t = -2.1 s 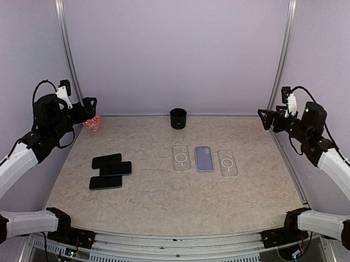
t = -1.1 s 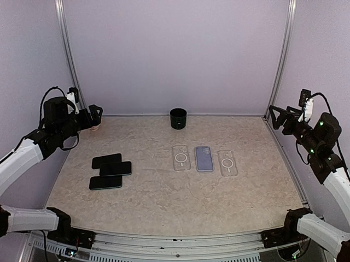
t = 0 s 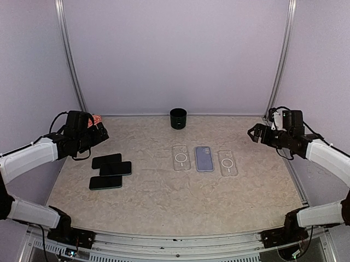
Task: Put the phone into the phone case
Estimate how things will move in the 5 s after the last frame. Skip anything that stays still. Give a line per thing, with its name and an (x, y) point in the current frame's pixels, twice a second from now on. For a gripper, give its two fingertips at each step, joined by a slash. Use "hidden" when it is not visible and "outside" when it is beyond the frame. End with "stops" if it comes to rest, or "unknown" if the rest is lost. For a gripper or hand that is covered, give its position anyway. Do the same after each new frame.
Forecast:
clear phone case with white ring: (181, 158) (181, 158) (181, 158) (181, 158) (181, 158) (181, 158) (181, 158) (181, 159) (181, 160) (178, 162) (185, 165)
robot's left gripper: (88, 141)/(106, 131) (96, 148)/(115, 139) (108, 153)/(127, 147) (137, 147)/(158, 143) (160, 151)/(176, 149) (166, 154)/(179, 154) (168, 158)/(177, 159) (170, 161)/(176, 161) (173, 161)/(174, 161) (168, 162)/(168, 162) (174, 162)/(174, 162)
robot's right gripper: (248, 132)/(265, 137) (237, 143)/(255, 147) (223, 146)/(242, 144) (225, 146)/(244, 143) (229, 147)/(249, 144) (230, 147)/(250, 145) (231, 147)/(251, 144) (233, 142)/(253, 140) (234, 139)/(255, 137) stops

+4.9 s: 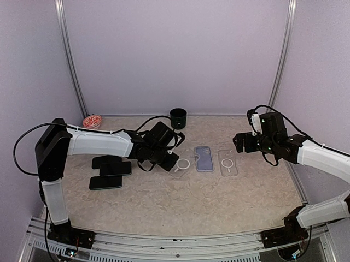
clear phone case with white ring: (184, 164) (191, 177) (197, 189) (197, 191) stops
robot's left gripper: (173, 162)/(173, 162) (183, 169)/(183, 169) (191, 180)/(191, 180) (193, 181)/(193, 183) (194, 177)/(194, 183) (183, 155)/(188, 170) (160, 141)/(175, 160) (124, 132)/(144, 135) (100, 144)/(120, 138) (85, 158)/(103, 148) (89, 168)/(106, 158)
robot's right gripper: (233, 140)/(254, 137) (233, 140)/(253, 137) (233, 140)/(253, 137) (233, 140)/(253, 137) (234, 139)/(254, 136) (228, 141)/(247, 137) (202, 145)/(219, 138) (171, 142)/(188, 135) (148, 140)/(165, 138) (137, 149)/(153, 151) (132, 153)/(147, 157)

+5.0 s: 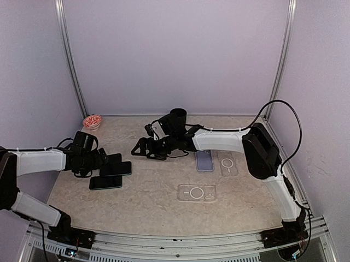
black smartphone: (115, 169) (115, 169) (116, 169) (119, 169) (121, 169) (121, 169) (121, 169) (126, 169) (128, 170) (127, 169) (134, 163)
robot's left gripper: (89, 168)/(106, 158) (94, 170)/(110, 160) (99, 168)/(116, 158) (103, 169)/(119, 160) (106, 170)/(122, 161) (104, 169)/(121, 160) (106, 168)/(122, 161) (111, 168)/(126, 163) (110, 167)/(125, 161) (109, 163)/(124, 157) (102, 153)/(119, 145)
robot's right gripper: (132, 153)/(147, 157) (131, 157)/(146, 162) (129, 159)/(144, 164) (129, 162)/(143, 169) (128, 162)/(142, 171) (127, 162)/(138, 172) (127, 163)/(137, 173) (128, 165)/(136, 173) (133, 168)/(137, 173) (135, 169)/(136, 170) (142, 170)/(143, 171)

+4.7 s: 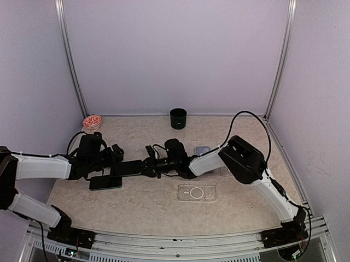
black smartphone: (127, 169) (140, 158) (152, 155) (163, 150) (170, 147) (170, 146) (170, 146) (170, 148) (170, 154) (175, 164) (182, 171)
robot's left gripper: (106, 159)/(123, 151) (102, 148)/(119, 139) (114, 141)/(130, 135) (138, 140)/(150, 137) (155, 145)/(161, 144) (164, 145)/(167, 146) (166, 146)/(166, 146) (167, 148)/(167, 148) (167, 156)/(167, 156) (172, 164)/(173, 164) (186, 171)/(186, 171)
robot's right gripper: (136, 169)/(136, 170) (150, 160)/(150, 161) (164, 156)/(165, 157) (179, 150)/(179, 150) (183, 149)/(183, 148) (183, 149)/(183, 148) (184, 148)/(184, 148) (187, 145)/(187, 143) (193, 145)/(198, 140) (201, 156)/(211, 154) (208, 171)/(219, 171)

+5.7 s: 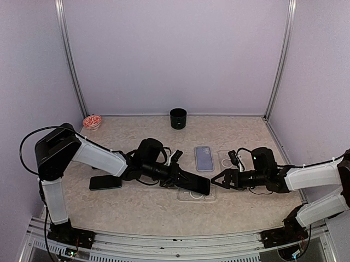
clear phone case with white ring: (197, 193) (197, 193) (197, 193) (198, 192) (193, 189) (187, 186) (184, 184) stops
black smartphone: (193, 182) (195, 186) (195, 188) (196, 187) (193, 183) (189, 180) (186, 178) (186, 178) (186, 178) stops
robot's left gripper: (190, 183)/(191, 182) (192, 187)/(193, 186) (192, 187)/(193, 187) (194, 187)/(195, 187) (193, 185)/(194, 184) (186, 180)/(187, 179) (183, 178)/(184, 178) (183, 179)/(184, 178) (183, 180)/(183, 179) stops
robot's right gripper: (212, 180)/(223, 183) (210, 183)/(220, 185) (208, 187)/(219, 189) (208, 190)/(220, 192) (202, 190)/(214, 191) (194, 184)/(206, 185) (191, 181)/(203, 183) (191, 181)/(203, 183) (190, 181)/(202, 183) stops

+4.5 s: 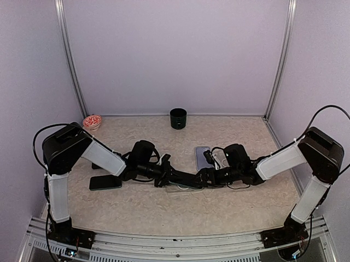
clear phone case with white ring: (184, 185) (184, 186) (184, 188) (184, 190) (185, 189) (187, 189) (190, 189) (191, 189) (188, 185) (188, 183) (188, 181)
black smartphone: (185, 179) (185, 181) (185, 183) (184, 185) (185, 182) (187, 181) (189, 181) (189, 179) (188, 176) (187, 174) (186, 172)
robot's left gripper: (182, 181)/(183, 180) (181, 182)/(182, 181) (181, 181)/(182, 180) (182, 185)/(182, 184) (182, 183)/(182, 183) (183, 181)/(184, 180) (185, 181)/(186, 180) (185, 182)/(186, 181) (183, 176)/(184, 175) (184, 175)/(185, 174) (185, 173)/(185, 172)
robot's right gripper: (190, 182)/(202, 183) (188, 182)/(201, 183) (188, 183)/(201, 183) (192, 176)/(203, 177) (195, 178)/(206, 180) (192, 181)/(201, 184) (190, 180)/(194, 183) (190, 180)/(194, 184) (187, 178)/(194, 183) (185, 179)/(192, 184) (186, 176)/(190, 181)

